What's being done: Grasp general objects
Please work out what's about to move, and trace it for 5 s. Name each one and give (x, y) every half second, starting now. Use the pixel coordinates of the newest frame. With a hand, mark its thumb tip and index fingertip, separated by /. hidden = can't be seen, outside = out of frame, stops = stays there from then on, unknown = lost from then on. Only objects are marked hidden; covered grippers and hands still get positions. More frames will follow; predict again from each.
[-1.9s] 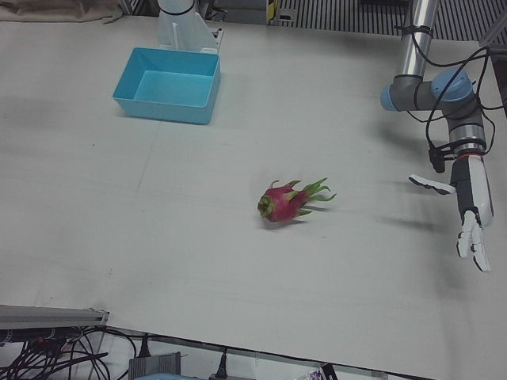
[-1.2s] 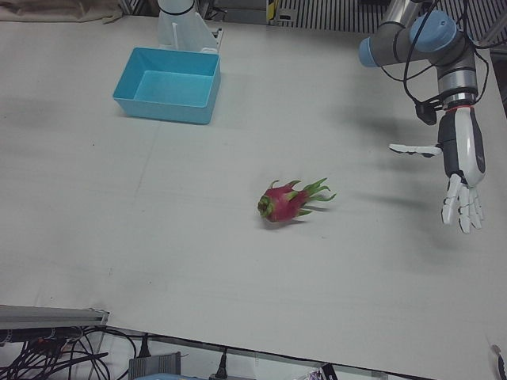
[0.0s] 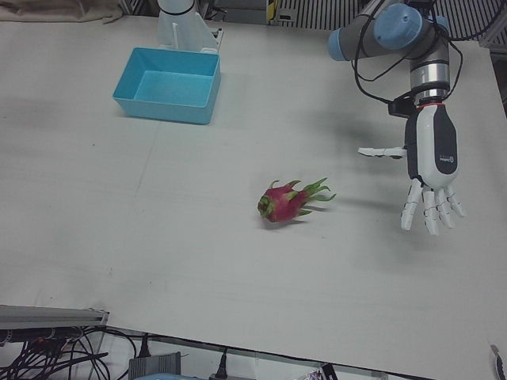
five-fingered robot hand: (359, 150)/(406, 229) (342, 154)/(386, 230) (325, 157)/(366, 232) (310, 160)/(347, 233) (298, 162)/(332, 231) (286, 163)/(318, 230) (273, 162)/(304, 228) (269, 165)/(300, 230) (264, 168)/(295, 232) (260, 171)/(291, 234) (260, 173)/(292, 235)

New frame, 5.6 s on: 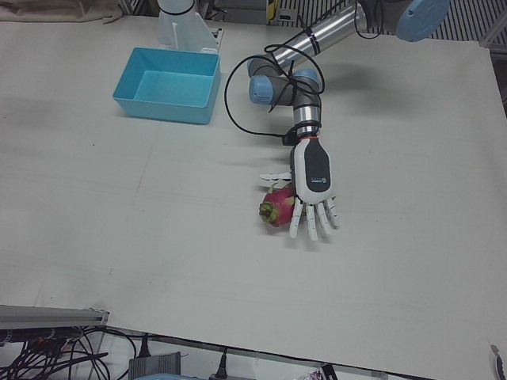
pink dragon fruit: (288, 204) (285, 203) (284, 203) (283, 203) (273, 199) (261, 193) (249, 188) (206, 169) (164, 151) (131, 119) (113, 67)
five-fingered robot hand: (261, 176)/(293, 237) (254, 178)/(289, 239) (252, 179)/(288, 240) (251, 181)/(288, 241) (245, 182)/(280, 232) (236, 182)/(270, 221) (228, 183)/(260, 209) (189, 155)/(210, 193) (150, 126)/(159, 177) (121, 89)/(120, 144) (109, 38)/(97, 88)

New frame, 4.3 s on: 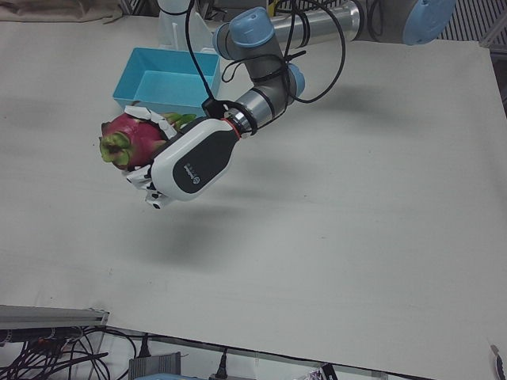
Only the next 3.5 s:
pink dragon fruit: (139, 140) (120, 88) (101, 36) (110, 22) (126, 23) (153, 43) (179, 64) (195, 77)
five-fingered robot hand: (126, 109)/(129, 167) (114, 59)/(106, 110) (101, 8)/(83, 54) (115, 3)/(94, 40) (126, 1)/(95, 33) (131, 4)/(83, 36) (136, 8)/(71, 39) (139, 9)/(63, 40)

